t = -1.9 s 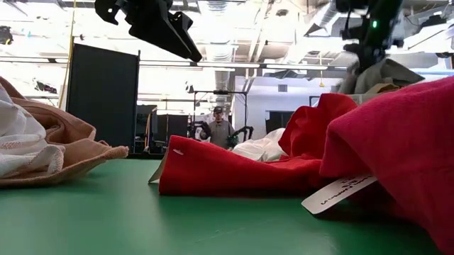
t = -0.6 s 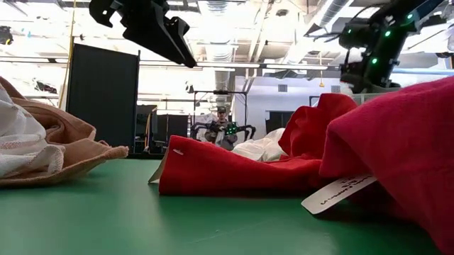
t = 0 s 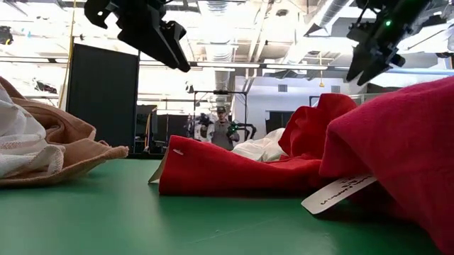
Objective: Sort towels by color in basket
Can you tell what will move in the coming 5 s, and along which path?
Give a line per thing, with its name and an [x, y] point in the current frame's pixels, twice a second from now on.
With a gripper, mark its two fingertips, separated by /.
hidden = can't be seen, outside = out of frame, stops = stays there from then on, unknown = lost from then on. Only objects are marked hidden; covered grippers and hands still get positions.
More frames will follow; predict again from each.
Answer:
bright red towel: [268, 156] [268, 156] [268, 156] [268, 156] [267, 158] [263, 163] [251, 149] [279, 63] [323, 39] [350, 58] [358, 65]
robot's left gripper: [187, 70]/[177, 67] [174, 86]/[160, 84] [171, 95]/[156, 92] [182, 85]/[169, 80] [181, 86]/[168, 81] [181, 85]/[168, 81] [181, 86]/[168, 81] [180, 86]/[167, 82] [180, 86]/[166, 82] [180, 86]/[166, 83] [176, 90]/[162, 87]
robot's right gripper: [345, 78]/[356, 83] [332, 55]/[335, 67] [345, 15]/[329, 42] [330, 37]/[298, 62] [331, 155]/[302, 156] [305, 185]/[293, 183] [267, 143]/[266, 143] [276, 38]/[276, 38] [308, 4]/[308, 4] [335, 32]/[336, 32] [348, 55]/[348, 55]

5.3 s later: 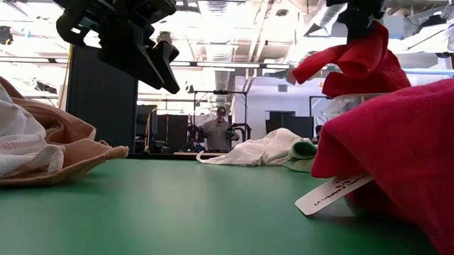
bright red towel: [360, 67] [408, 46] [445, 30] hidden hidden hidden hidden hidden hidden hidden hidden
crimson towel with white tag: [400, 155] [400, 155] [400, 155] [400, 155] [400, 155] [400, 155] [400, 155] [399, 155] [403, 168] [400, 179] [383, 178]
robot's left gripper: [175, 91]/[161, 87] [179, 87]/[166, 83] [185, 81]/[172, 77] [197, 72]/[186, 67] [211, 57]/[202, 52] [224, 56]/[216, 52] [252, 74]/[236, 69] [342, 58]/[308, 51] outside/[442, 102] outside/[426, 190] [358, 213]/[356, 213]
robot's right gripper: [348, 52]/[348, 52] [380, 24]/[380, 24] outside outside outside outside outside outside outside outside outside

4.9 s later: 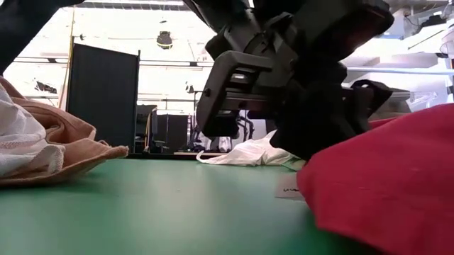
crimson towel with white tag: [390, 180] [353, 169] [316, 159] [299, 143] [299, 119] [299, 127] [294, 139] [287, 149] [287, 146] [329, 85] [406, 22]
robot's left gripper: [374, 211]/[371, 211] [297, 195]/[296, 196] [271, 172]/[271, 172] [268, 114]/[268, 114] [256, 74]/[256, 74] [258, 93]/[258, 92] [248, 111]/[248, 110] [246, 146]/[246, 146] [248, 151]/[246, 151] [274, 111]/[264, 101] [277, 84]/[266, 73]
robot's right gripper: outside outside outside outside outside/[342, 22] [310, 77]/[304, 100] [284, 148]/[285, 157] [268, 173]/[271, 177] [270, 165]/[270, 166] [316, 38]/[315, 40] outside

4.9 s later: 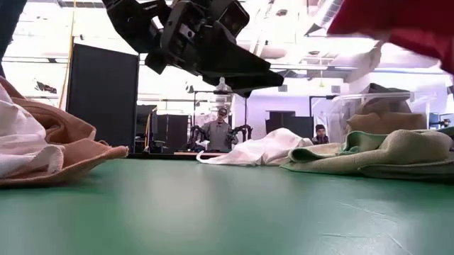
crimson towel with white tag: [403, 23] [419, 21] [434, 20] [447, 19] [447, 20] hidden hidden hidden hidden hidden hidden
robot's left gripper: [279, 82]/[267, 71] [269, 102]/[257, 92] [268, 105]/[257, 95] [269, 107]/[259, 98] [263, 115]/[253, 106] [263, 115]/[253, 107] [262, 117]/[251, 109] [259, 121]/[248, 113] stops

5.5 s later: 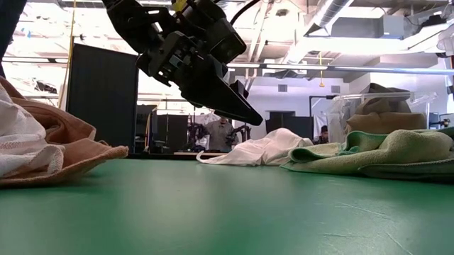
white checked towel: [20, 140] [20, 140] [20, 140] [20, 140] [20, 140] [20, 140] [20, 140] [21, 144] [43, 148] [95, 146] [110, 145]
tan-orange towel: [54, 140] [54, 140] [54, 140] [54, 140] [54, 140] [54, 140] [54, 140] [56, 144] [80, 147] [132, 140] [134, 143]
robot's left gripper: [257, 122]/[245, 115] [255, 125]/[243, 118] [239, 130]/[225, 124] [193, 89]/[174, 82] [127, 68]/[102, 56] [114, 85]/[88, 76] [73, 107]/[34, 93] [39, 139]/outside [67, 167]/[43, 169] [149, 146]/[147, 147] [172, 118]/[164, 123]
robot's right gripper: outside outside outside outside outside [295, 43]/[294, 46] [244, 48]/[241, 57] [225, 44]/[220, 60] [215, 27]/[212, 43] [216, 32]/[213, 48] [217, 35]/[213, 50]

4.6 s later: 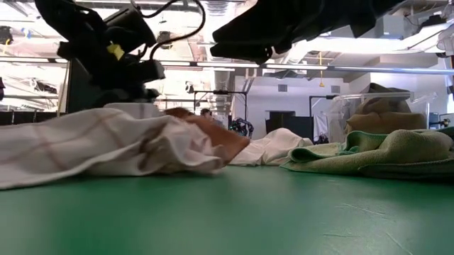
white checked towel: [105, 146] [111, 145] [111, 145] [111, 147] [114, 145] [122, 123] [151, 86] [198, 61] [245, 49] [294, 41] [323, 37]
tan-orange towel: [142, 139] [132, 144] stops
robot's left gripper: [160, 140]/[158, 141] [172, 111]/[163, 116] [142, 103]/[108, 101] [140, 133]/[101, 137] [121, 161]/[108, 165] [134, 82]/[132, 82] [167, 21]/[167, 21] outside outside outside outside
robot's right gripper: [216, 33]/[213, 48] [217, 35]/[214, 50] [220, 43]/[216, 57] [220, 42]/[216, 56] [220, 42]/[216, 56] [220, 44]/[216, 57] [226, 37]/[219, 54] [246, 49]/[236, 70] [274, 43]/[260, 66] [309, 40]/[289, 70] [327, 28]/[307, 64]

